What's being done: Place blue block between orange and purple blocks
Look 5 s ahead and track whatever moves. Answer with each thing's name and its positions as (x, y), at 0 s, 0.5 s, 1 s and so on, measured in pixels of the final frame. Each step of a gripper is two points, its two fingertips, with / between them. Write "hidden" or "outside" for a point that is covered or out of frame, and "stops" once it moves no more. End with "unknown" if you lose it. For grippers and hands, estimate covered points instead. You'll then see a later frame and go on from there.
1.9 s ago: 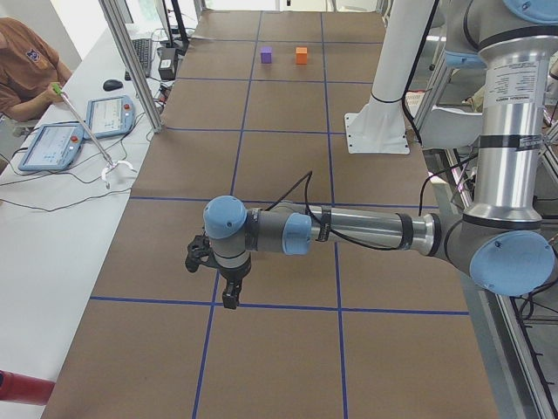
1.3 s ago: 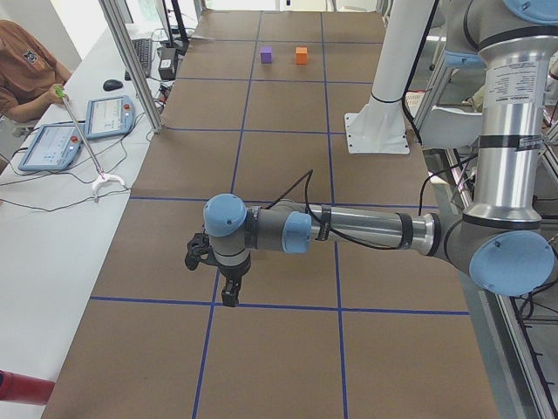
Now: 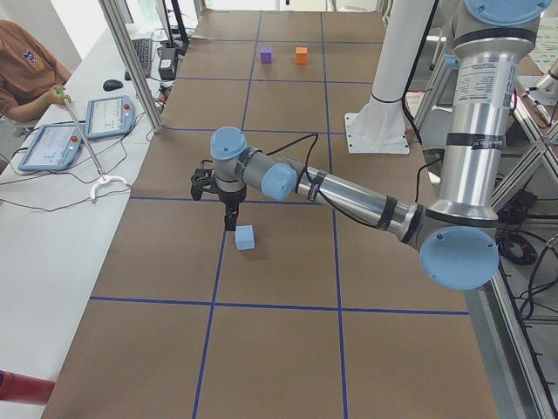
light blue block: (245, 237) (245, 237) (245, 237) (245, 237) (244, 233) (242, 211) (239, 189) (240, 165) (257, 137) (268, 118) (265, 121)
robot's left gripper: (232, 230)/(236, 205) (238, 233)/(239, 211) (242, 243)/(243, 221) (243, 245)/(245, 225) (245, 247)/(247, 226) (245, 243)/(246, 230) (239, 216)/(240, 204) (242, 170)/(244, 159) (266, 135)/(268, 126) (268, 121)/(269, 113) (266, 125)/(267, 117)

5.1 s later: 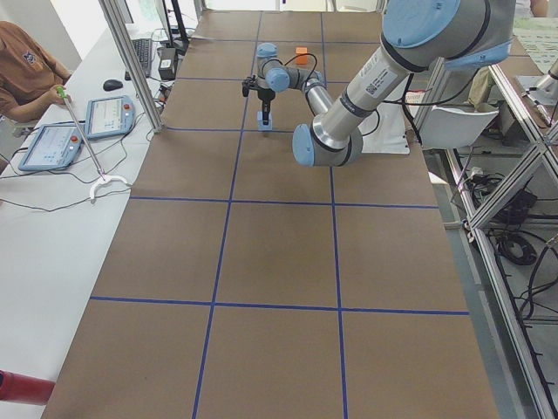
robot's left gripper: (266, 125)/(267, 118) (265, 128)/(266, 121) (263, 127)/(264, 115) (249, 124)/(251, 111) (241, 146)/(245, 132) (235, 177)/(243, 161) (230, 207)/(241, 190) (230, 216)/(242, 198) stops
robot's right gripper: (284, 5)/outside (284, 5)/outside (283, 4)/outside (271, 2)/outside (253, 15)/(253, 9) (249, 39)/(251, 31) (262, 74)/(262, 64) (262, 104)/(262, 93) (264, 120)/(263, 107) (268, 126)/(266, 113) (269, 131)/(267, 118)

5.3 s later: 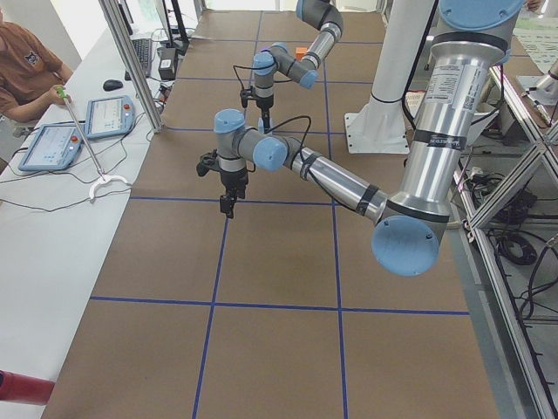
light blue block: (265, 127) (264, 119) (264, 111) (264, 95) (266, 64) (271, 45) (278, 41) (280, 41) (279, 44) (279, 46) (281, 49)
robot's right gripper: (268, 132)/(267, 119) (267, 133)/(266, 122) (264, 127)/(263, 118) (267, 97)/(267, 89) (268, 61)/(267, 54) (273, 45)/(272, 38) (281, 42)/(280, 36) (282, 46)/(281, 40) (280, 49)/(279, 44) stops

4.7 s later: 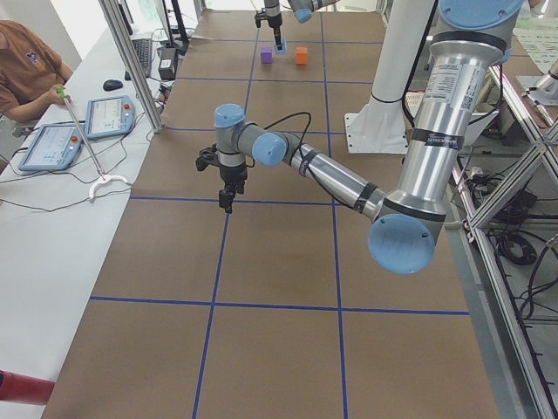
robot's left gripper: (229, 212)/(240, 195) (229, 213)/(240, 195) (229, 213)/(240, 195) (229, 212)/(240, 195) (229, 212)/(240, 195) (229, 212)/(240, 195) (229, 212)/(240, 194) (229, 211)/(241, 194) (226, 211)/(238, 192) (218, 246)/(233, 223) (227, 294)/(240, 265)
robot's right gripper: (281, 51)/(281, 45) (282, 54)/(282, 49) (283, 56)/(283, 50) (283, 57)/(283, 51) (283, 58)/(283, 52) (283, 59)/(283, 53) (283, 58)/(282, 49) (279, 46)/(279, 38) (273, 25)/(273, 18) (276, 12)/(275, 6) (283, 11)/(282, 5)

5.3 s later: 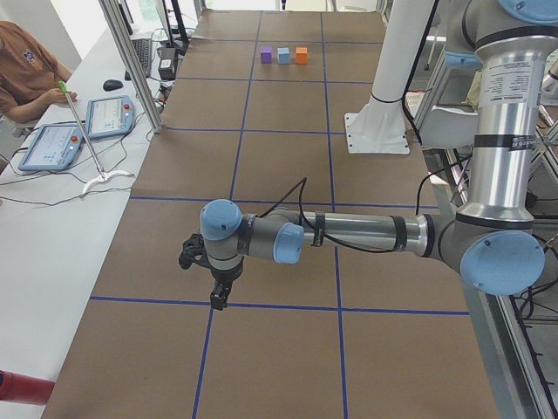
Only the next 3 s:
robot's left gripper: (224, 305)/(237, 276) (227, 314)/(239, 284) (233, 311)/(243, 281) (238, 309)/(247, 279) stops

